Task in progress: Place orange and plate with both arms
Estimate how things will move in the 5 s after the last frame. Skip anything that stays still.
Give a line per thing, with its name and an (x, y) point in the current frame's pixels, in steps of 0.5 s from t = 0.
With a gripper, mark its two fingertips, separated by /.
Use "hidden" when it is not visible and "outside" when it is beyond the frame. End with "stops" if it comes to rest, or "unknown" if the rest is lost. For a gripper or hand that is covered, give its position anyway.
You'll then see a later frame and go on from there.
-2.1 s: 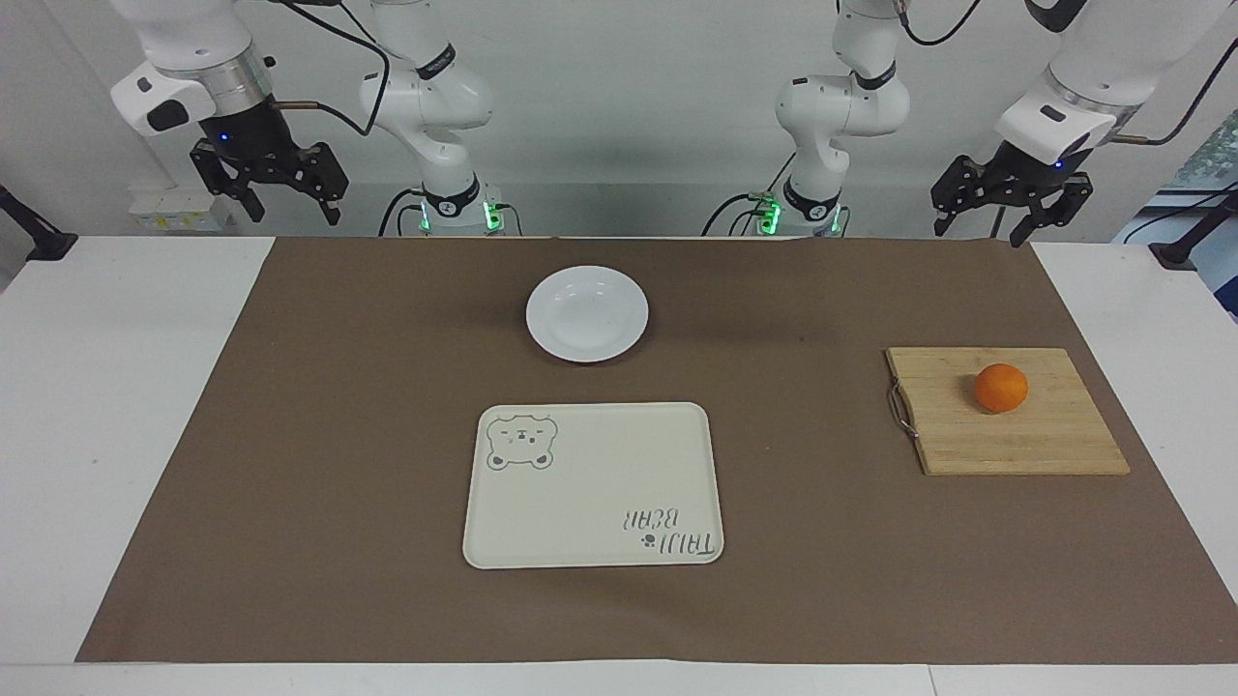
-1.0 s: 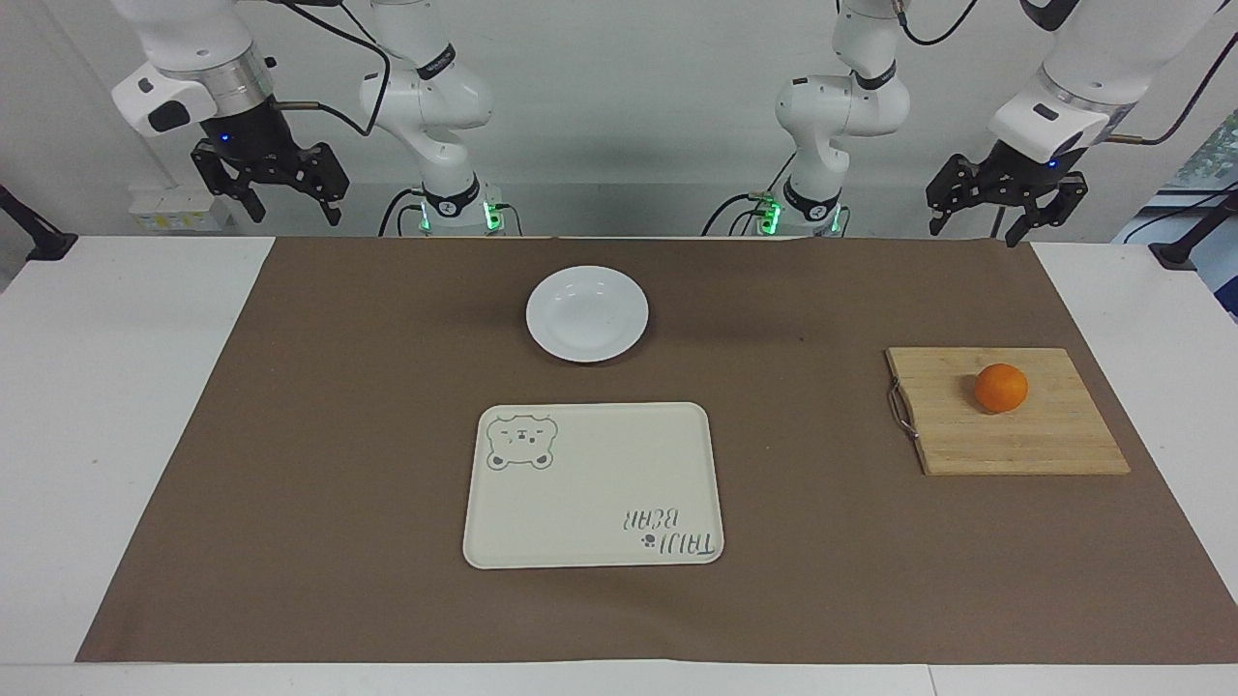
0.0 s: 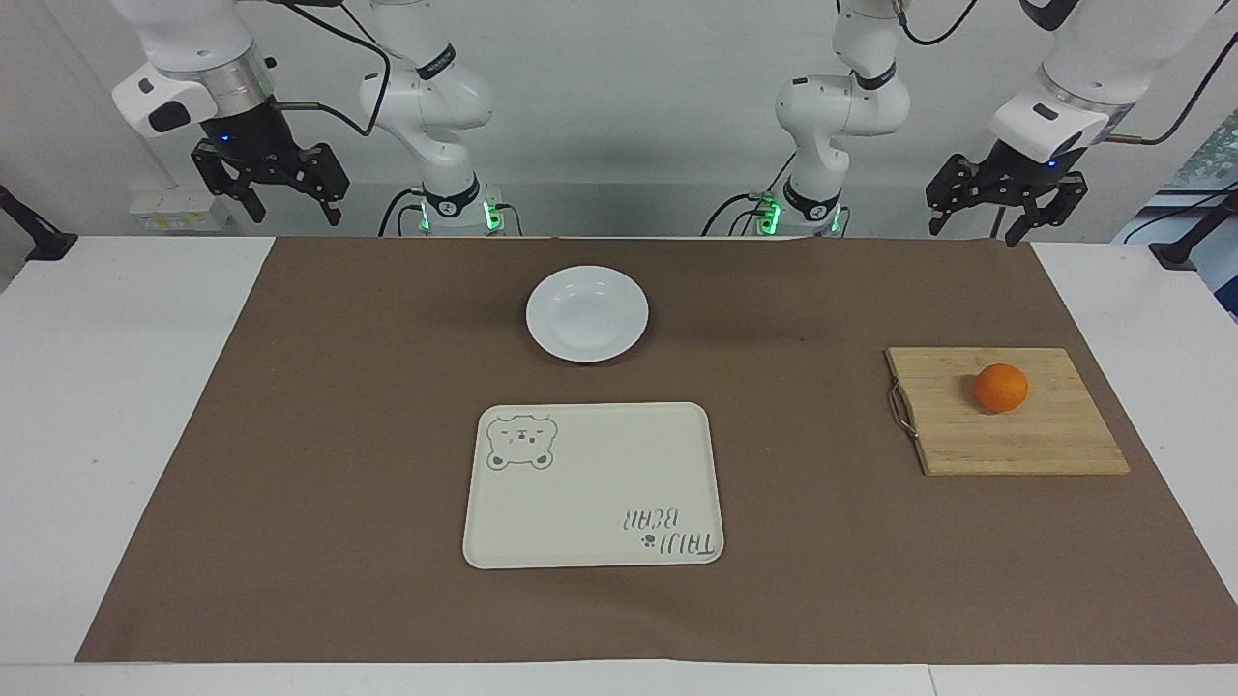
robot's left gripper: (938, 230)/(1009, 240) (938, 230)/(1009, 240) (938, 230)/(1009, 240) (938, 230)/(1009, 240) (937, 228)/(1008, 239) (957, 232)/(1028, 240) (1029, 279)/(1098, 284) (1025, 351)/(1087, 353) (999, 398)/(1054, 398) (983, 399)/(1034, 398) (980, 396)/(1024, 395)

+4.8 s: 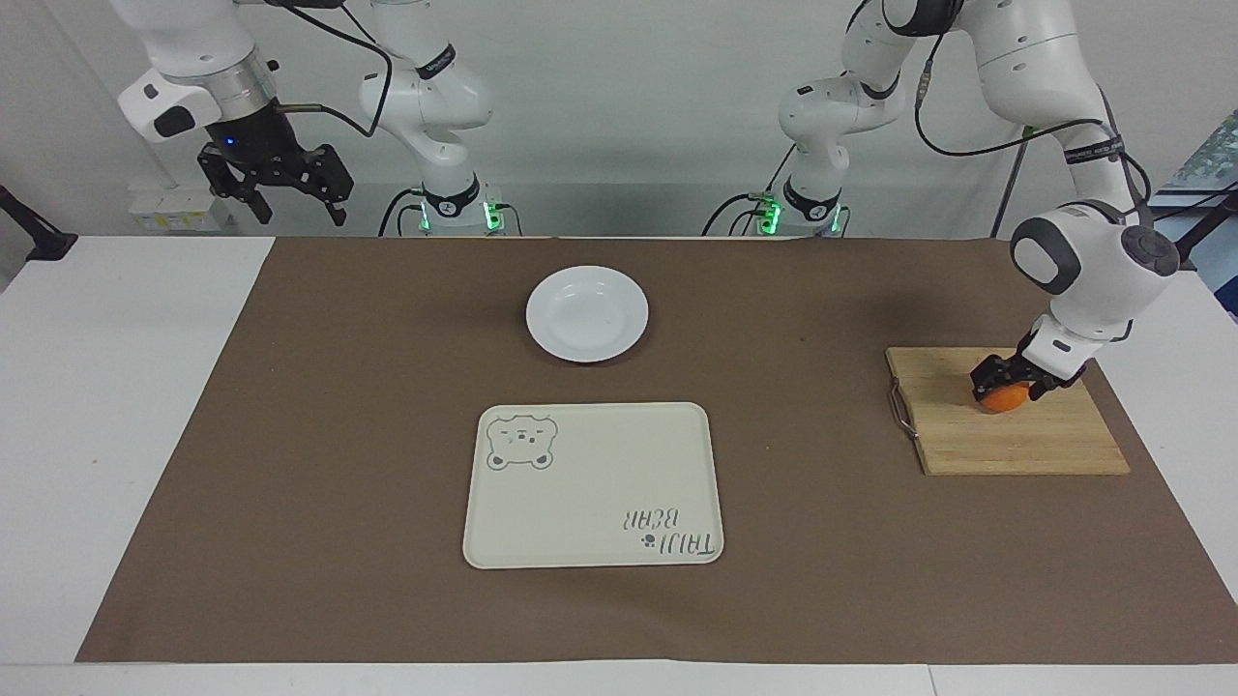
orange: (1002, 387) (998, 384) (952, 380) (798, 360) (670, 324) (599, 298) (589, 306) stops
robot's left gripper: (981, 398)/(1032, 397) (978, 394)/(1020, 393) (931, 388)/(976, 391) (767, 375)/(812, 381) (625, 323)/(668, 329) (574, 301)/(614, 310) (566, 308)/(604, 317) (561, 305)/(608, 315) (570, 298)/(619, 307) (662, 309)/(715, 317) (821, 314)/(882, 325)
robot's right gripper: (270, 218)/(339, 220) (270, 218)/(339, 220) (270, 217)/(339, 220) (270, 218)/(339, 220) (270, 218)/(339, 220) (270, 218)/(339, 220) (270, 218)/(339, 220) (270, 218)/(339, 220) (273, 220)/(342, 222) (297, 226)/(362, 224) (339, 240)/(397, 228)

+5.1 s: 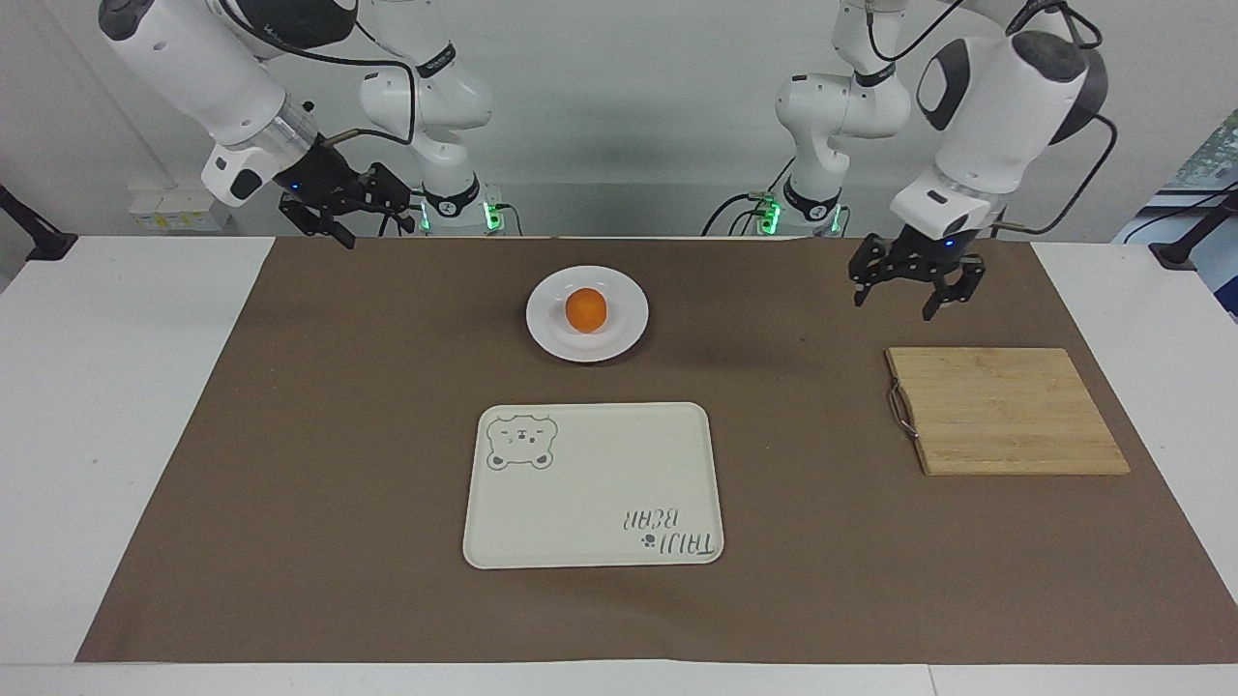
robot's left gripper: (863, 302)/(926, 315) (951, 240)/(1024, 252) (960, 239)/(1036, 250) (951, 227)/(1024, 238) (948, 221)/(1020, 232) (951, 221)/(1023, 230) (952, 221)/(1023, 230) (951, 221)/(1023, 230) (950, 223)/(1021, 231) (935, 233)/(1004, 242) (930, 228)/(998, 237)
robot's right gripper: (355, 243)/(410, 228) (399, 267)/(446, 243) (437, 291)/(474, 261) (462, 301)/(495, 272) (476, 308)/(505, 278) (491, 312)/(515, 281) (501, 318)/(522, 286) (505, 320)/(525, 289) (509, 317)/(529, 287) (523, 321)/(544, 291) (532, 321)/(554, 292)

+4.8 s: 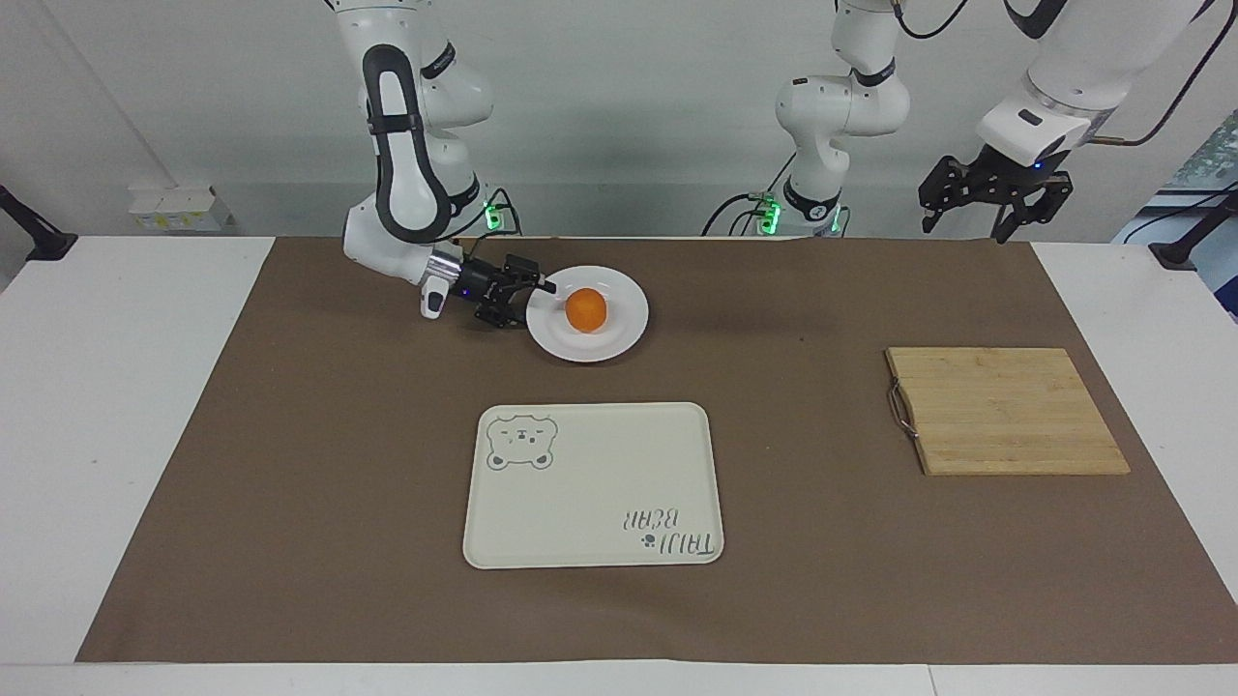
orange: (586, 309) (586, 309) (594, 309) (600, 306) (606, 291) (617, 285) (614, 279) (605, 275) (605, 290) (609, 354) (577, 426)
white plate: (586, 313) (586, 313) (592, 311) (594, 311) (596, 308) (599, 304) (600, 305) (605, 304) (594, 321) (576, 357) (565, 407)
robot's right gripper: (533, 321)/(555, 291) (532, 322)/(554, 293) (541, 319)/(553, 302) (544, 316)/(551, 306) (547, 313)/(548, 312) (549, 311)/(550, 310) (548, 312)/(549, 311) (551, 312)/(552, 311) (539, 325)/(540, 323) (517, 357)/(518, 356) (504, 406)/(504, 405)

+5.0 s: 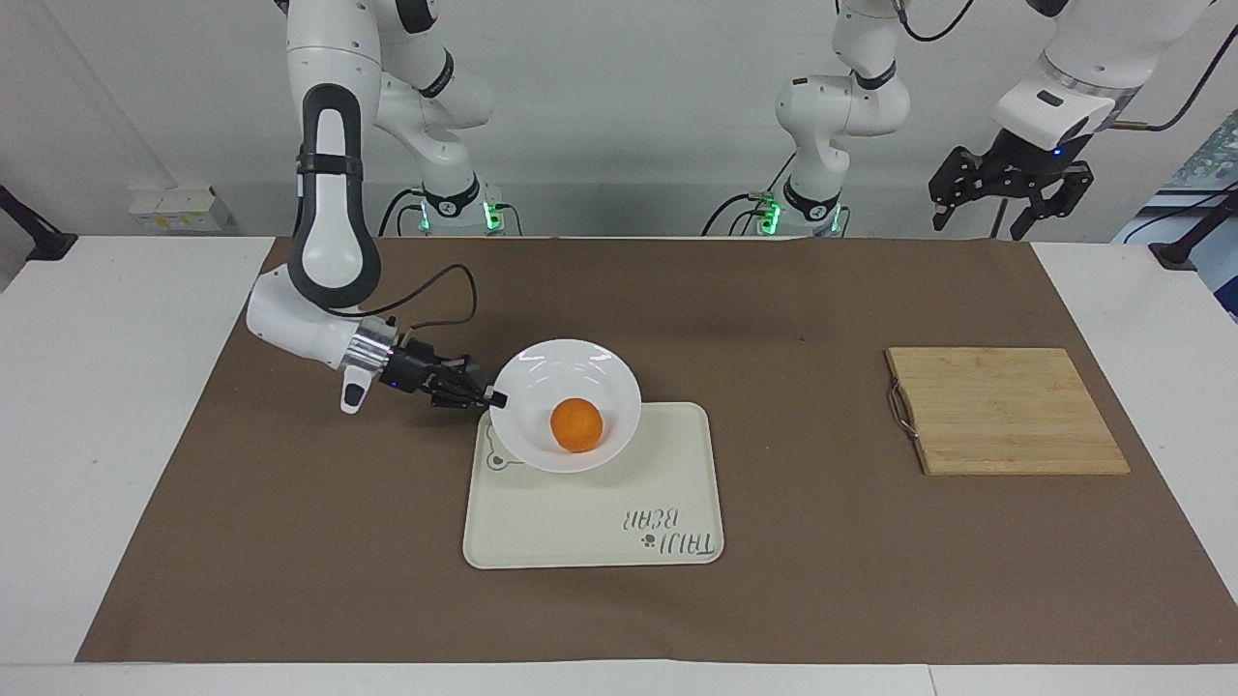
orange: (576, 425) (589, 464) (623, 479) (623, 480) (620, 483) stops
white plate: (565, 406) (569, 446) (596, 464) stops
robot's right gripper: (504, 405)/(505, 404) (506, 441)/(507, 440) (534, 458)/(535, 458) (538, 459)/(539, 458) (540, 464)/(542, 463) (522, 469)/(545, 457) (492, 466)/(527, 446) (431, 453)/(479, 433) (395, 414)/(451, 403) (358, 357)/(416, 355) (306, 309)/(367, 310)

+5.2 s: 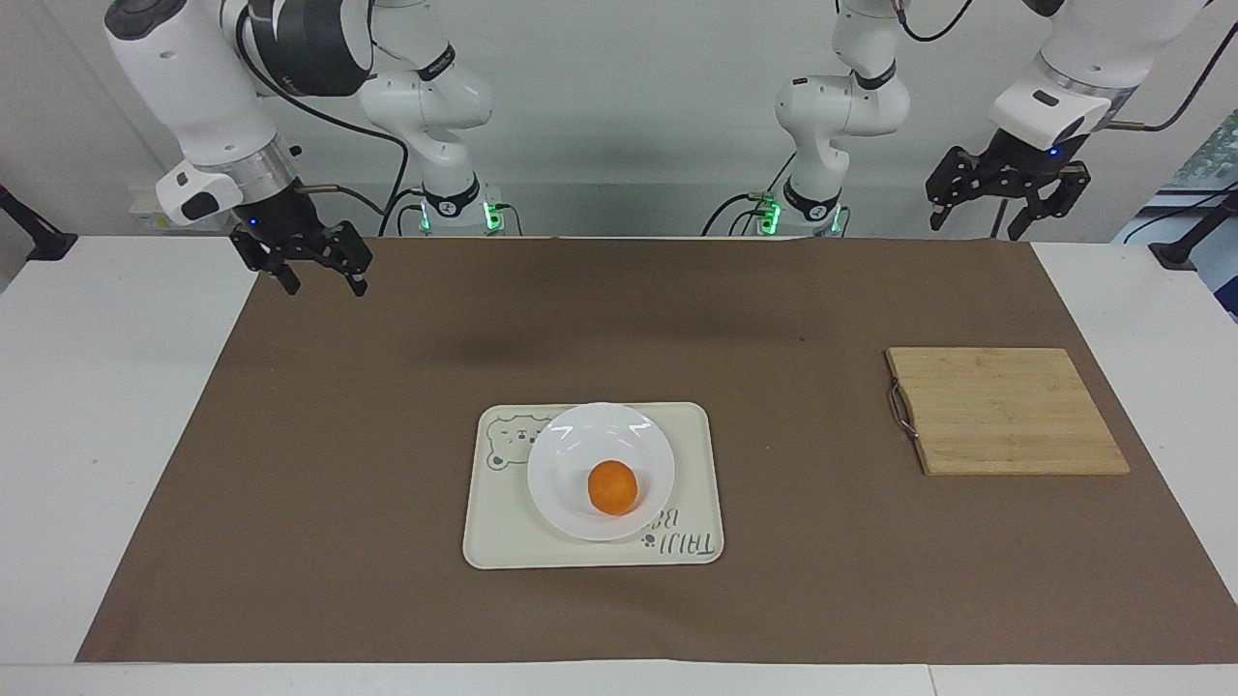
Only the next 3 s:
robot's right gripper: (297, 289)/(360, 291) (269, 242)/(340, 243) (270, 226)/(343, 226) (276, 231)/(348, 230) (264, 206)/(338, 203) stops

